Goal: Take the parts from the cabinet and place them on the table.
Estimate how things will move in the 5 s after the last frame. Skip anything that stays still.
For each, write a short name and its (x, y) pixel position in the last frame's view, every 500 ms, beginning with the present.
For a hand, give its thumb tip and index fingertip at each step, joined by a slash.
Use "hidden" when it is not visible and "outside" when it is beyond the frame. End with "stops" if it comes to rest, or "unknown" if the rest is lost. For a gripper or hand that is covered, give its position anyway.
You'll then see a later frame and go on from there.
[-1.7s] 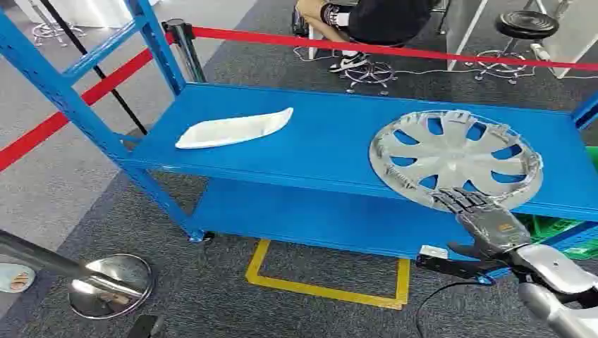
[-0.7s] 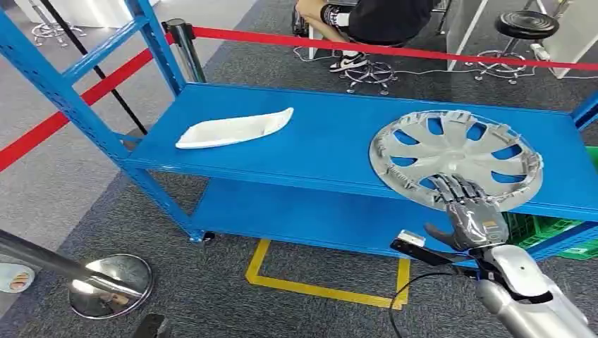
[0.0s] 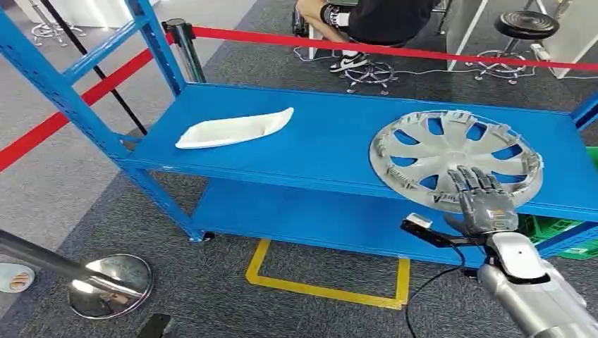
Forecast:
silver hubcap: (456, 161) (456, 161) (458, 160) (466, 156) (474, 152) (445, 162) (415, 172) (407, 171) (411, 165) (418, 162) (423, 157)
right robot hand: (445, 218)/(449, 171) (454, 220)/(458, 175) (463, 220)/(467, 178) (468, 214)/(476, 182) (474, 207)/(484, 186) (468, 210)/(466, 197) (463, 212)/(447, 208) (465, 212)/(442, 210) (470, 211)/(444, 208) (476, 209)/(449, 206) (481, 207)/(453, 203)

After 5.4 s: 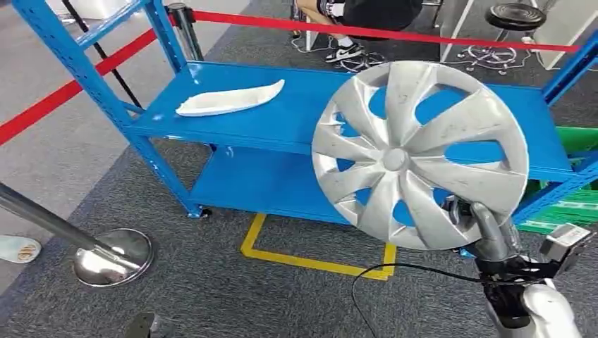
silver hubcap: (420, 156) (420, 151) (419, 155) (423, 160) (427, 162) (439, 165) (454, 166) (477, 151) (484, 147) (494, 144) (501, 146)
right robot hand: (475, 205)/(449, 203) (474, 204)/(448, 200) (473, 207)/(448, 204) (474, 213)/(448, 208) (479, 219)/(453, 213) (490, 227)/(464, 220) (505, 231)/(477, 223) (526, 219)/(495, 211) (537, 215)/(504, 208) (543, 213)/(511, 206) (551, 215)/(518, 208)

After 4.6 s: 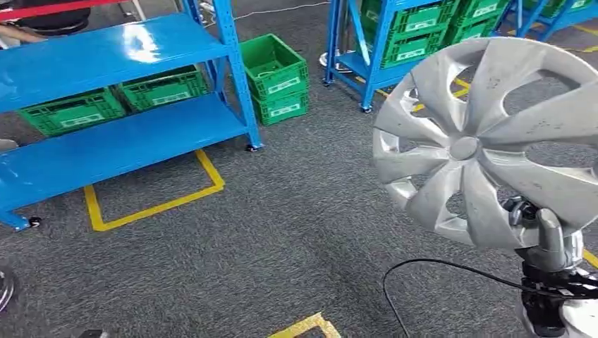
silver hubcap: (496, 143) (502, 146) (508, 150) (512, 150) (514, 148) (527, 155) (543, 143) (566, 145) (579, 148) (585, 151) (589, 154)
right robot hand: (545, 212)/(513, 205) (552, 216)/(519, 209) (560, 220)/(525, 212) (564, 219)/(528, 211) (565, 216)/(530, 209) (583, 227)/(544, 218) (595, 222)/(556, 212) (597, 224)/(580, 214) outside outside outside

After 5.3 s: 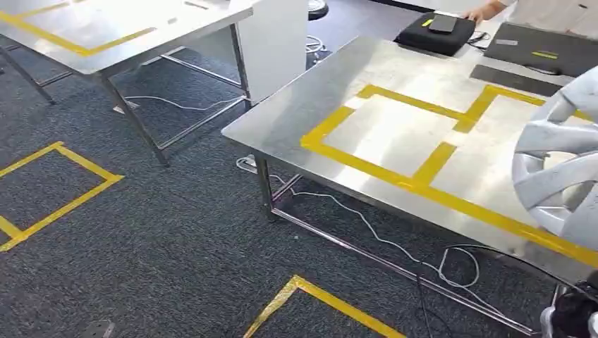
silver hubcap: (591, 156) hidden (590, 157) (589, 150) (591, 140) (589, 138) (582, 143) (574, 147) (571, 156) (557, 166) (543, 168)
right robot hand: outside outside outside outside outside outside outside (572, 184)/(576, 162) (572, 190)/(574, 168) (548, 198)/(550, 176) (527, 197)/(529, 175)

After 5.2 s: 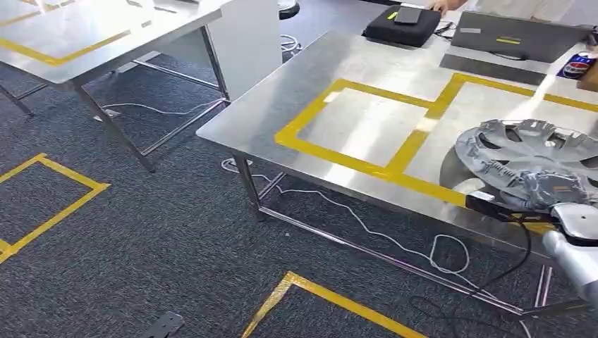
silver hubcap: (538, 168) (536, 170) (533, 171) (531, 173) (531, 173) (531, 173) (531, 173) (531, 173) (532, 174) (530, 173) (511, 163)
right robot hand: (520, 196)/(521, 174) (526, 187)/(539, 153) (532, 178)/(557, 132) (536, 171)/(572, 116) outside outside outside outside outside outside outside

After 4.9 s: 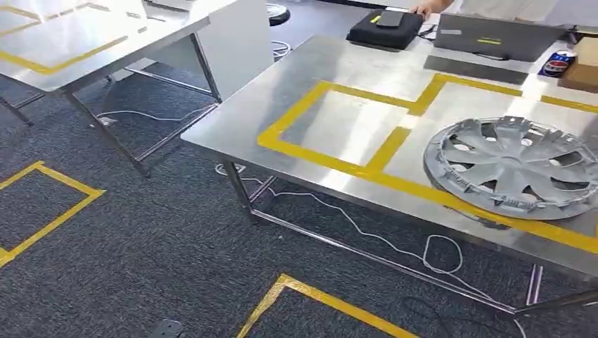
silver hubcap: (514, 168) (498, 145) (486, 125) (503, 118) (554, 132) (581, 142) hidden hidden hidden hidden hidden

